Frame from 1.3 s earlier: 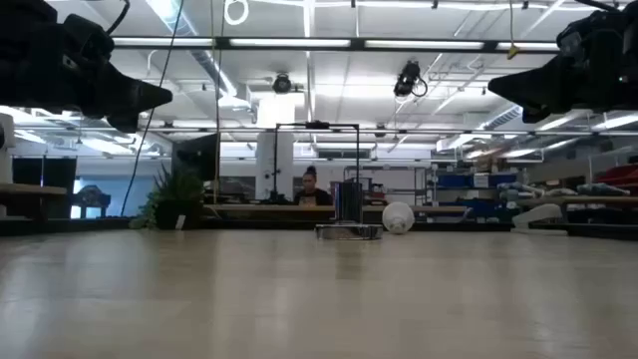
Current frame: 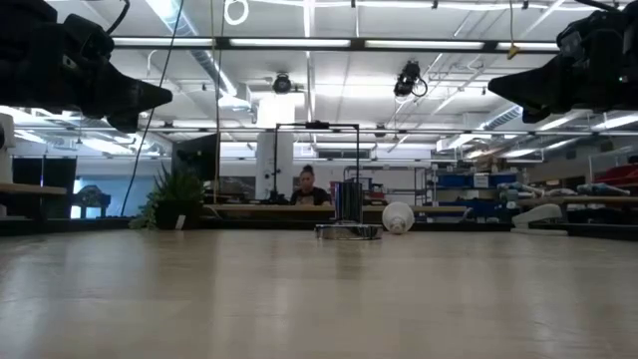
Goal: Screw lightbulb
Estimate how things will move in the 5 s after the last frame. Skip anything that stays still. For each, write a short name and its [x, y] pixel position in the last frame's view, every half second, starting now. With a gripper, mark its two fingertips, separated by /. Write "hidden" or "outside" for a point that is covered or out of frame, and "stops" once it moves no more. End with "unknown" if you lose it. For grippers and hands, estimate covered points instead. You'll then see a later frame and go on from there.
robot's left gripper: [172, 98]/[171, 97] [172, 98]/[171, 97] [172, 98]/[171, 97] [171, 48]/[170, 46] [177, 33]/[176, 31] [229, 99]/[229, 99] [315, 92]/[315, 92] [382, 117]/[385, 115] [386, 171]/[400, 167] [384, 189]/[403, 184] [378, 214]/[402, 208]

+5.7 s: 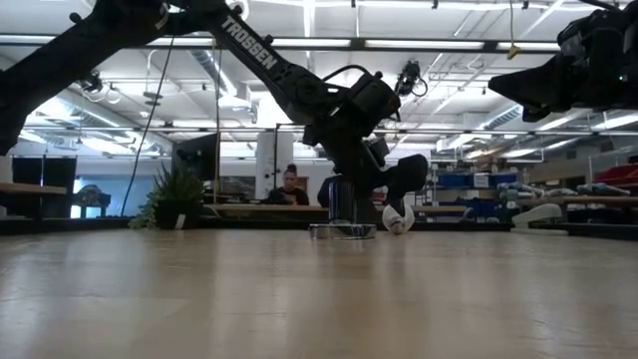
white light bulb: [398, 217] [398, 217] [398, 217] [384, 217] [369, 217] [370, 217] [376, 217] [380, 217] [387, 217] [398, 217] [399, 217]
robot's left gripper: [379, 212]/[402, 208] [398, 177]/[413, 171] [413, 189]/[418, 186] [400, 200]/[400, 200] [397, 193]/[397, 193] [349, 187]/[349, 187] [362, 192]/[362, 192] [363, 192]/[363, 192] [381, 196]/[381, 196] [381, 180]/[381, 180] [401, 126]/[401, 126]
robot's right gripper: [490, 83]/[487, 86] [490, 83]/[487, 86] [490, 83]/[487, 86] [490, 81]/[487, 84] [490, 79]/[488, 84] [495, 51]/[492, 56] [487, 67]/[485, 72] [472, 75]/[470, 80] [458, 95]/[457, 100] [453, 136]/[457, 144] [425, 164]/[442, 183]

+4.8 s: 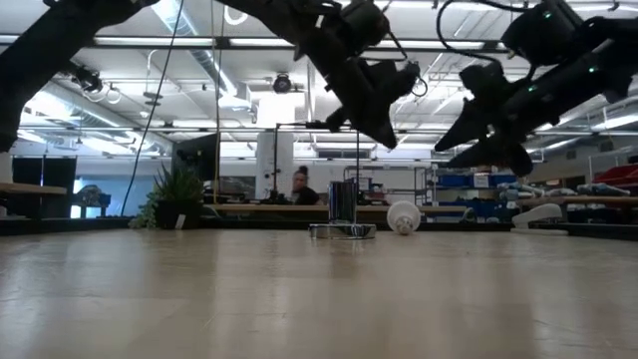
white light bulb: [404, 217] [392, 217] [391, 217] [392, 217] [393, 217] [394, 217] [399, 217] [396, 218] [389, 218] [385, 204] [371, 137]
robot's left gripper: [389, 142]/[389, 142] [408, 119]/[408, 119] [429, 77]/[429, 77] outside outside outside [361, 44]/[361, 44] [333, 80]/[333, 80] [327, 68]/[327, 68] [326, 57]/[326, 57] [319, 7]/[319, 7]
robot's right gripper: [434, 151]/[446, 168] [415, 176]/[433, 193] [413, 159]/[426, 175] [414, 147]/[424, 160] [416, 151]/[424, 163] [419, 161]/[428, 171] [427, 176]/[439, 185] [405, 186]/[427, 200] [379, 225]/[405, 232] [385, 227]/[398, 229] [369, 169]/[379, 175]

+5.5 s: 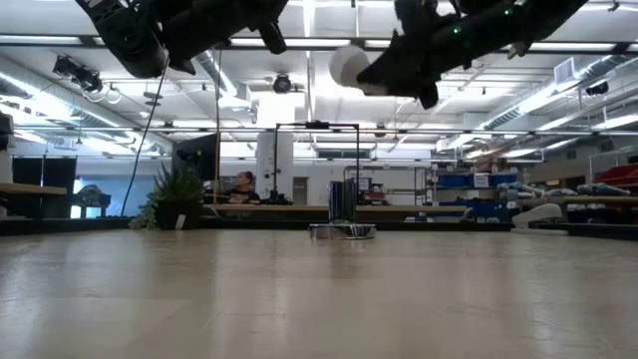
white light bulb: [358, 70] [345, 78] [338, 35] [331, 6] [327, 1] [327, 1] [327, 2] [325, 2] stops
robot's left gripper: outside outside [320, 6]/outside [326, 18]/outside [330, 1]/outside stops
robot's right gripper: [358, 79]/[363, 90] [345, 91]/[346, 101] [357, 22]/[357, 37] outside/[334, 14] outside/[331, 15] [330, 1]/[330, 18] [330, 2]/[330, 18] [330, 0]/[330, 16] outside/[324, 12] outside/[323, 14] [320, 5]/[323, 30]

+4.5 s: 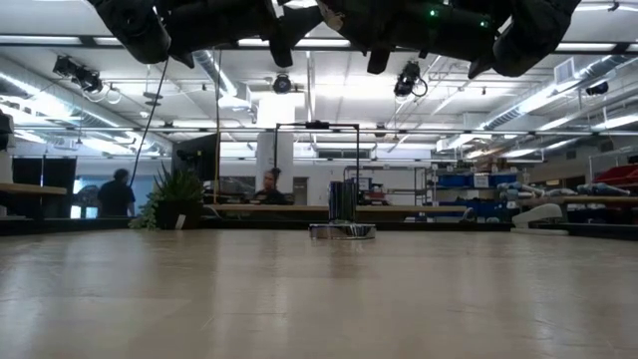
white light bulb: [320, 1] [321, 1] [321, 0] [339, 51] [358, 101] [357, 118] [357, 122] [356, 119] [352, 114] [348, 118] [347, 138]
robot's left gripper: [332, 7]/outside [332, 6]/outside outside [333, 61]/[337, 45] [352, 111]/[360, 101] [350, 126]/[360, 119] [349, 129]/[359, 123] [349, 125]/[359, 118] [349, 126]/[360, 118] [333, 130]/[345, 123] [303, 127]/[309, 117]
robot's right gripper: outside/[323, 14] [320, 5]/[323, 30] [338, 14]/[341, 39] [364, 27]/[371, 51] [348, 42]/[358, 64] [353, 61]/[368, 84] [342, 93]/[364, 112] [345, 99]/[363, 116] [344, 98]/[361, 115] [339, 94]/[356, 110] [338, 111]/[354, 125]

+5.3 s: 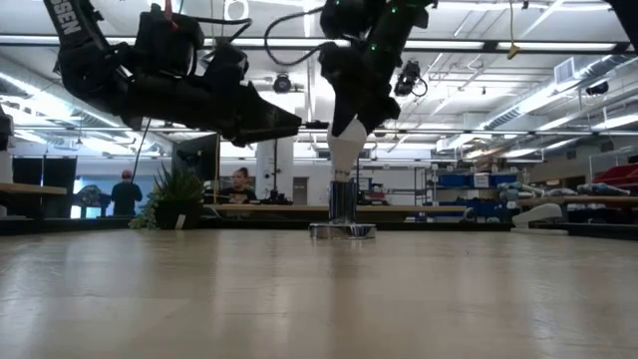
white light bulb: [346, 151] [347, 155] [339, 154] [331, 154] [326, 155] [324, 156] [321, 156] [333, 157] stops
chrome lamp socket: [343, 213] [343, 212] [335, 213] [327, 213] [321, 213] [318, 213] [316, 213] [330, 213] stops
robot's left gripper: [298, 130]/[302, 120] [299, 129]/[302, 119] [302, 149]/[306, 140] [304, 152]/[309, 143] [303, 156]/[308, 148] [294, 175]/[300, 171] [296, 200]/[301, 199] [317, 216]/[321, 215] stops
robot's right gripper: [336, 135]/[352, 147] [339, 136]/[353, 151] [330, 134]/[344, 150] [320, 129]/[332, 144] [318, 129]/[333, 146] [314, 127]/[327, 144] [311, 124]/[324, 142] [329, 130]/[341, 148] [324, 130]/[337, 148] [323, 132]/[337, 150] [318, 131]/[332, 147]

